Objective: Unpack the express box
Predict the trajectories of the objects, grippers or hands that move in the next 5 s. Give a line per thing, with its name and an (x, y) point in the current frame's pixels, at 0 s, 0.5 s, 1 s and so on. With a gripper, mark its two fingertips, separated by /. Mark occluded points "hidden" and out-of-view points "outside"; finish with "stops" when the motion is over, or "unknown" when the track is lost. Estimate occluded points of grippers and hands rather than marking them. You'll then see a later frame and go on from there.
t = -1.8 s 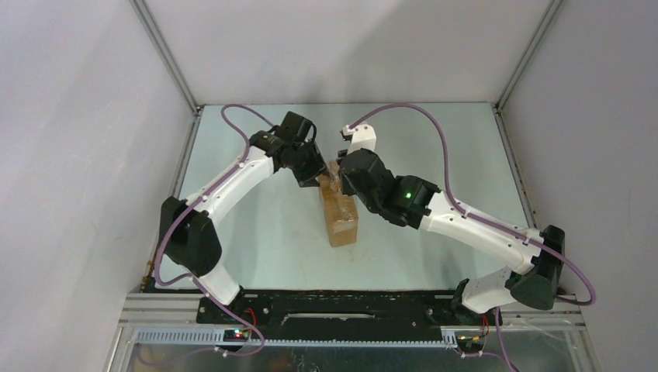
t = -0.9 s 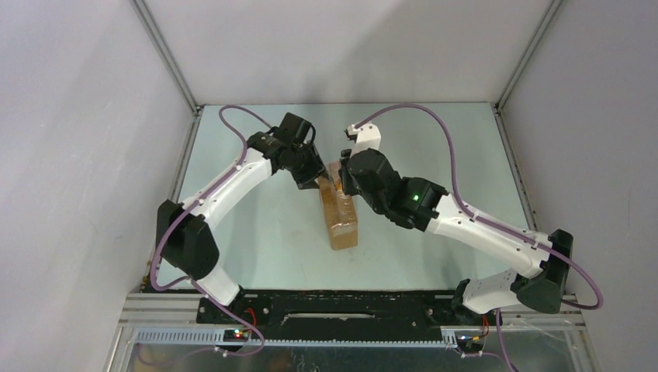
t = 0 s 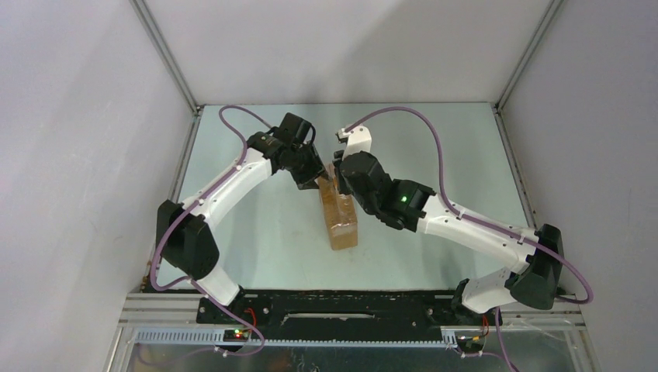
taped brown cardboard box: (338, 208) (340, 212) (337, 215) (333, 217) (329, 220) stops
orange utility knife: hidden (343, 188) (340, 191) (335, 195) (331, 199) (330, 200) (331, 199) (333, 202) (334, 202) (333, 202) hidden
robot's left gripper: (319, 186)/(329, 179) (319, 188)/(329, 181) (305, 194)/(327, 179) (289, 190)/(316, 174) (297, 195)/(325, 180) (303, 202)/(327, 189) stops
robot's right gripper: (338, 168)/(343, 167) (341, 175)/(346, 174) (338, 181)/(343, 179) (324, 189)/(328, 186) (323, 190)/(327, 186) (322, 190)/(326, 186) (325, 189)/(329, 186) stops

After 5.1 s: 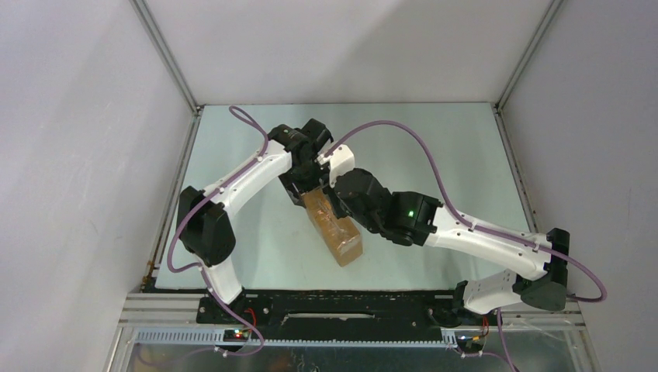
orange utility knife: hidden (336, 207) (337, 207) (339, 209) (341, 210) (342, 211) (345, 214) (351, 221) (356, 226) (360, 230) (365, 233)
robot's right gripper: (327, 192)/(331, 188) (330, 193)/(334, 190) (331, 195)/(335, 192) (334, 197)/(339, 194) (336, 198)/(340, 195) (335, 198)/(340, 196) (337, 201)/(341, 199) (345, 210)/(350, 208) (352, 218)/(356, 215) (358, 222)/(362, 220) (368, 230)/(373, 228)

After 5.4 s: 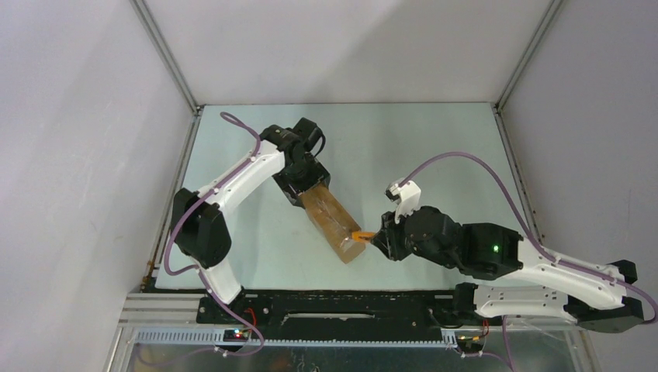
orange utility knife: (369, 237) (379, 222) (382, 210) (363, 209) (343, 208) (344, 208) (347, 209) (348, 211) (347, 213) (348, 216) (359, 221)
robot's right gripper: (373, 239)/(378, 236) (387, 239)/(391, 236) (389, 215)/(393, 213) (354, 207)/(359, 205) (345, 210)/(349, 207) (346, 211)/(350, 208) (350, 211)/(354, 209) (352, 214)/(356, 211) (349, 216)/(353, 213) (351, 220)/(356, 217) (363, 235)/(367, 231)

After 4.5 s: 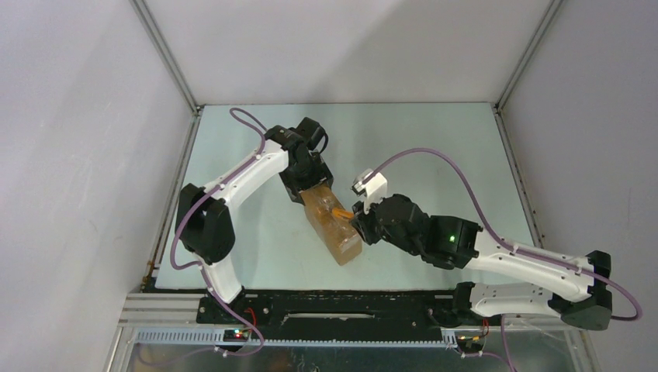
orange utility knife: (349, 217) (360, 222) (371, 227) (378, 212) (381, 189) (380, 177) (379, 175) (377, 174) (379, 179) (388, 214) (394, 243)
robot's left gripper: (305, 202)/(327, 190) (305, 202)/(327, 190) (303, 196)/(331, 182) (318, 150)/(341, 149) (350, 173)/(358, 173) (368, 169)/(371, 165) (369, 164)/(369, 163) (367, 163)/(367, 162) (355, 172)/(369, 161) (284, 186)/(313, 174) (292, 201)/(323, 192)
robot's right gripper: (352, 221)/(356, 217) (364, 236)/(368, 232) (378, 236)/(381, 232) (388, 222)/(391, 219) (396, 195)/(397, 194) (385, 184)/(387, 185) (382, 180)/(384, 181) (375, 187)/(378, 191) (378, 188)/(379, 189) (392, 235)/(393, 236) (399, 260)/(401, 262)

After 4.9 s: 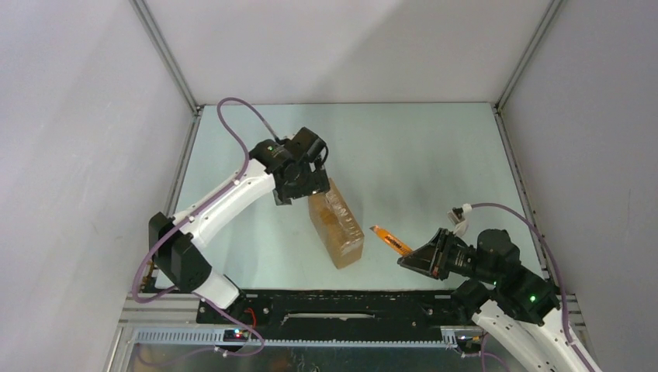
orange utility knife: (394, 243) (396, 248) (390, 245) (386, 243) (382, 242) (387, 238) (386, 233) (379, 230) stops
robot's left gripper: (292, 200)/(322, 191) (296, 207)/(327, 195) (304, 194)/(336, 183) (314, 204)/(346, 194) (318, 218)/(348, 208) (317, 219)/(340, 209) (309, 211)/(329, 198) (309, 211)/(330, 197) (312, 209)/(332, 194) stops
robot's right gripper: (399, 260)/(400, 261) (399, 263)/(401, 265) (392, 259)/(395, 261) (387, 257)/(390, 258) (382, 257)/(385, 258) (390, 254)/(393, 255) (391, 249)/(392, 250) (376, 249)/(378, 250) stops

